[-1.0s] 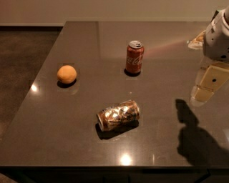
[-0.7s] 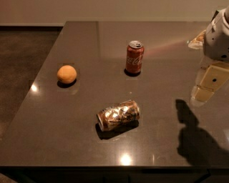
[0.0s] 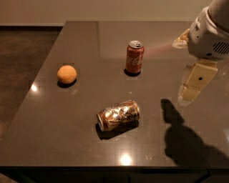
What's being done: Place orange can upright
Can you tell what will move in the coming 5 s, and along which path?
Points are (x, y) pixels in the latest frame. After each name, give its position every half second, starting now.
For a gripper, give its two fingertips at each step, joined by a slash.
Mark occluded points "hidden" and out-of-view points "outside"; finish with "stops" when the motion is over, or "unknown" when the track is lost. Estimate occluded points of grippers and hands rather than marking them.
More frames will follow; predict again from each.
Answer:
orange soda can: (118, 116) (118, 116) (118, 116) (118, 116) (119, 116) (119, 116) (120, 115) (124, 106) (125, 95) (127, 92) (128, 90)
robot gripper: (184, 103)/(174, 45) (160, 114)/(144, 54) (138, 130)/(118, 69) (127, 142)/(107, 84) (118, 144)/(102, 95) (112, 141)/(102, 106) (109, 137)/(102, 112) (111, 124)/(105, 101) (110, 109)/(106, 88) (110, 100)/(108, 81) (112, 92)/(113, 74)

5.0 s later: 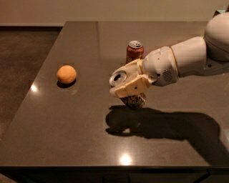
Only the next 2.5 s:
orange soda can: (128, 90) (129, 90) (131, 91) (134, 93) stops
robot gripper: (112, 92)/(113, 74) (115, 88)/(119, 71) (119, 87)/(125, 71) (123, 86)/(130, 72) (125, 87)/(132, 72) (125, 87)/(132, 71)

